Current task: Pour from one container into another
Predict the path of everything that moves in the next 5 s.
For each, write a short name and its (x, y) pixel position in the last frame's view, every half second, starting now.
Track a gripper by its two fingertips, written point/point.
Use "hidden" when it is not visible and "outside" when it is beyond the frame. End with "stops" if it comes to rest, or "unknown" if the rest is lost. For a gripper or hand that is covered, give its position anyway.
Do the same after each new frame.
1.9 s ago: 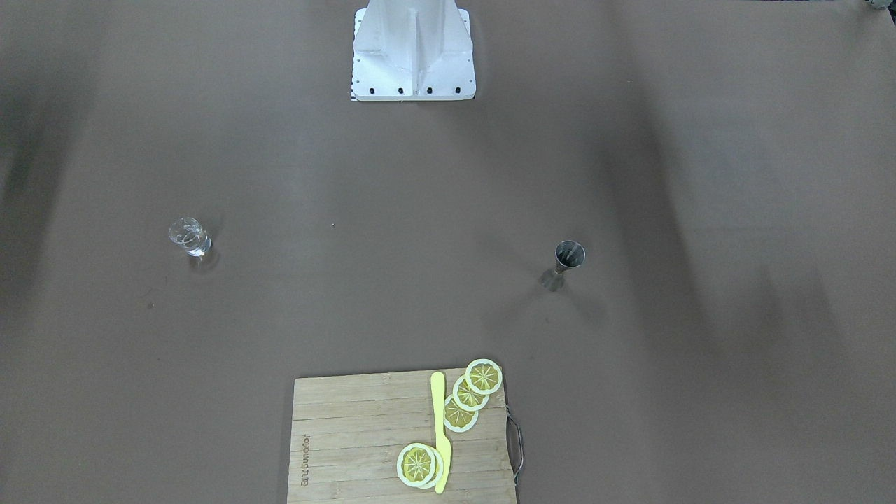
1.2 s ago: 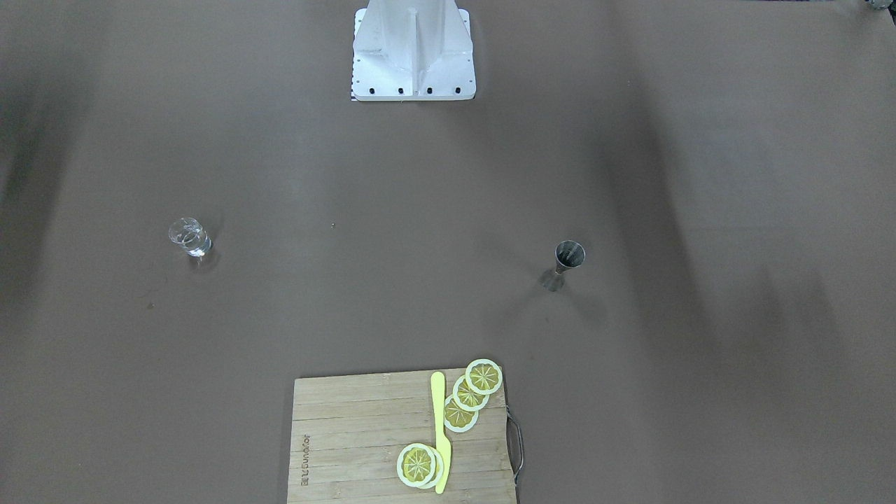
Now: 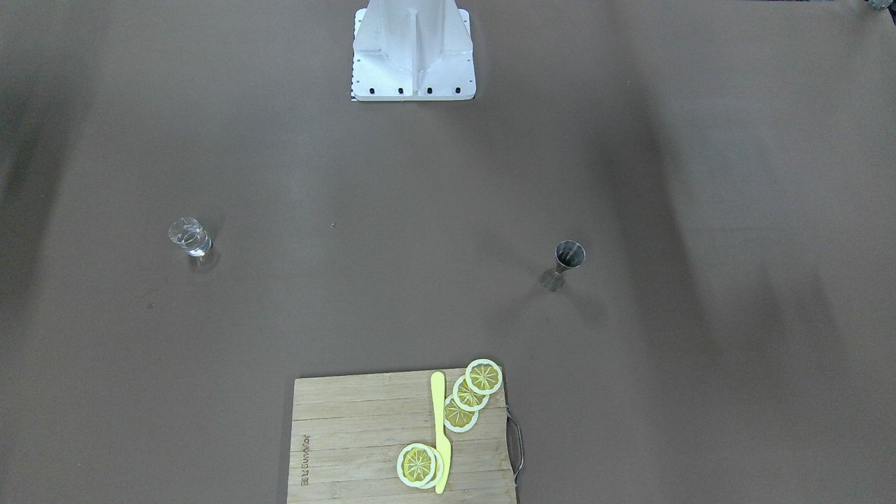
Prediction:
robot's left gripper: outside outside outside outside outside outside outside outside/(881, 201) (845, 241)/(787, 213) (740, 243)/(687, 215) (681, 214)/(631, 191)
robot's right gripper: outside outside outside outside outside outside outside outside (50, 254)/outside (87, 245)/(41, 290) (103, 219)/(64, 266)

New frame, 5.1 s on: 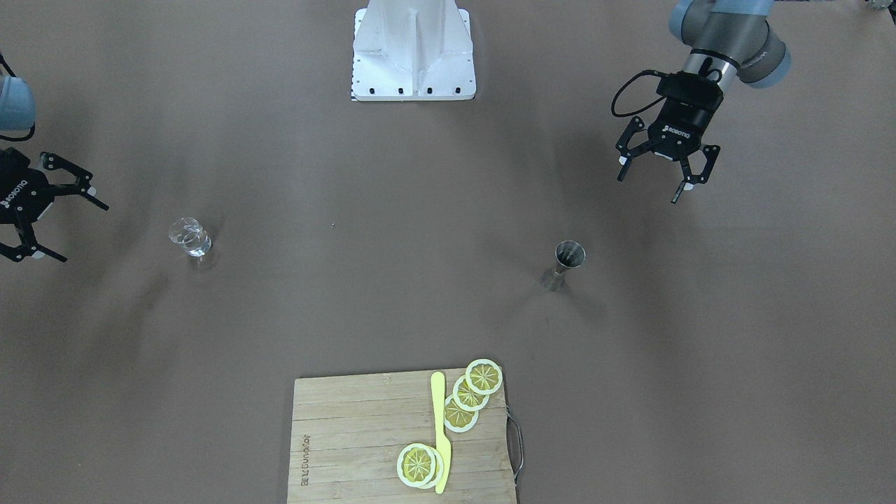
robot's left gripper: (671, 206)/(622, 185) (648, 174)/(599, 162) (633, 160)/(582, 153) (616, 165)/(564, 165) (612, 186)/(561, 187) (614, 209)/(564, 213) (599, 222)/(551, 227) (587, 240)/(539, 246) (588, 260)/(540, 268) (592, 269)/(548, 277) (581, 277)/(557, 281)
robot's right gripper: (107, 211)/(69, 258) (123, 187)/(91, 234) (123, 176)/(95, 224) (113, 201)/(90, 247) (123, 219)/(104, 266) (152, 217)/(140, 263) (163, 217)/(154, 263) (177, 218)/(170, 263) (188, 214)/(183, 258) (191, 215)/(186, 257) (194, 216)/(190, 256)

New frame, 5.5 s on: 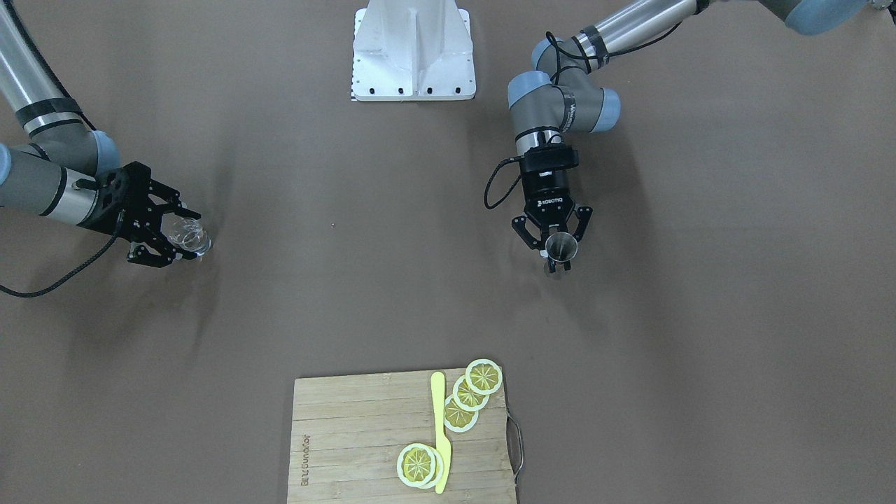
small clear glass cup: (192, 238) (186, 238) (179, 238) (152, 243) (148, 238) (145, 231) (129, 202) (130, 182) (152, 171) (179, 161) (205, 154)
steel double jigger: (559, 256) (538, 234) (517, 214) (479, 206) (479, 215) (480, 223) (468, 200) (449, 180) (419, 175) (386, 174) (364, 174)
robot's left gripper: (568, 273)/(556, 275) (557, 247)/(543, 249) (528, 237)/(514, 237) (487, 230)/(474, 229) (485, 237)/(472, 236) (486, 240)/(473, 238) (475, 224)/(463, 221) (452, 201)/(441, 197) (424, 195)/(413, 191) (380, 197)/(369, 192) (365, 196)/(355, 191)
robot's right gripper: (199, 218)/(195, 255) (201, 223)/(199, 252) (194, 231)/(190, 255) (171, 236)/(166, 261) (163, 229)/(156, 255) (157, 213)/(148, 242) (151, 195)/(137, 225) (151, 178)/(136, 207) (177, 166)/(161, 195) (202, 154)/(187, 184) (232, 148)/(219, 177)

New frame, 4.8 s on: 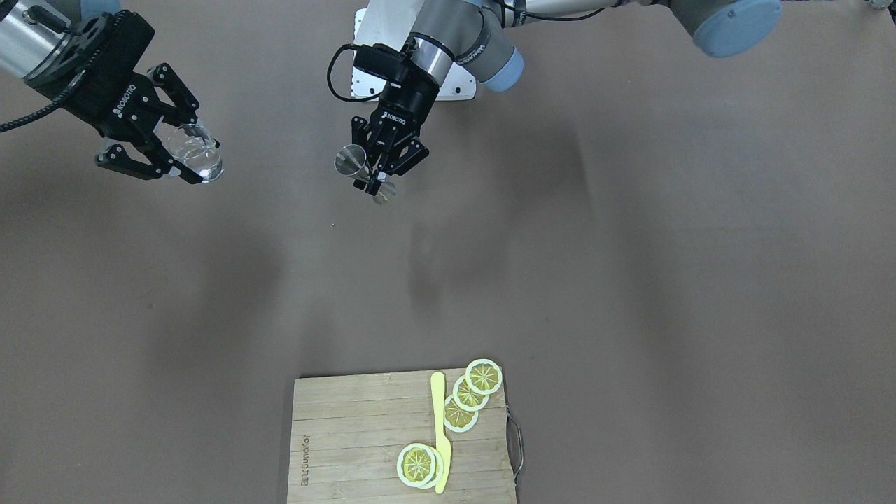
small clear glass cup: (196, 154) (223, 153) (253, 149) (267, 144) (281, 138) (294, 144) (307, 153) (320, 161) (320, 158) (318, 153) (313, 149)
robot's right gripper: (225, 149)/(211, 178) (241, 150)/(229, 180) (264, 148)/(255, 176) (277, 139)/(271, 167) (283, 136)/(279, 164) (282, 141)/(279, 169) (292, 151)/(290, 179) (311, 160)/(310, 190) (323, 161)/(323, 191) (317, 152)/(317, 181) (301, 146)/(302, 175)

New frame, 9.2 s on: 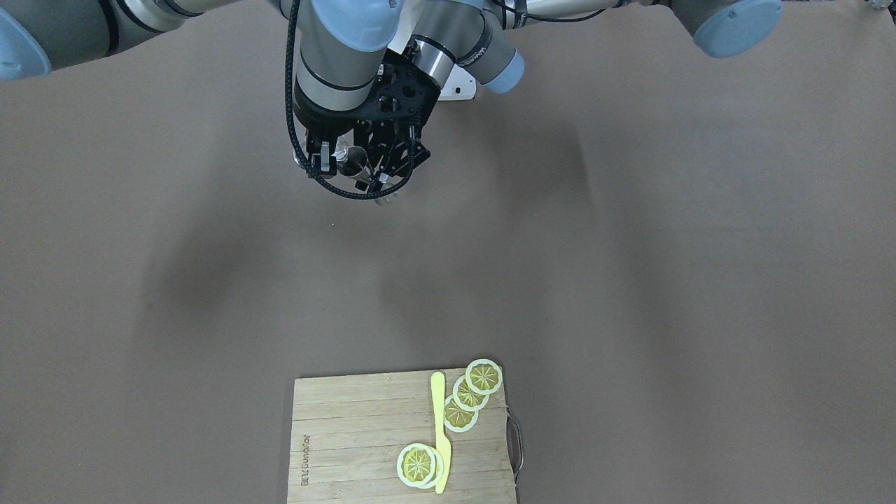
small clear glass cup: (323, 160) (320, 153) (316, 147) (284, 152) (245, 160) (206, 170) (171, 184) (151, 200) (135, 209) (122, 220) (112, 231)
robot's right gripper: (313, 140)/(314, 170) (313, 139)/(314, 169) (310, 137)/(311, 168) (286, 136)/(285, 168) (242, 142)/(239, 173) (211, 165)/(206, 196) (179, 181)/(172, 211) (167, 196)/(160, 225) (152, 204)/(146, 234) (137, 211)/(131, 239) (128, 225)/(122, 252)

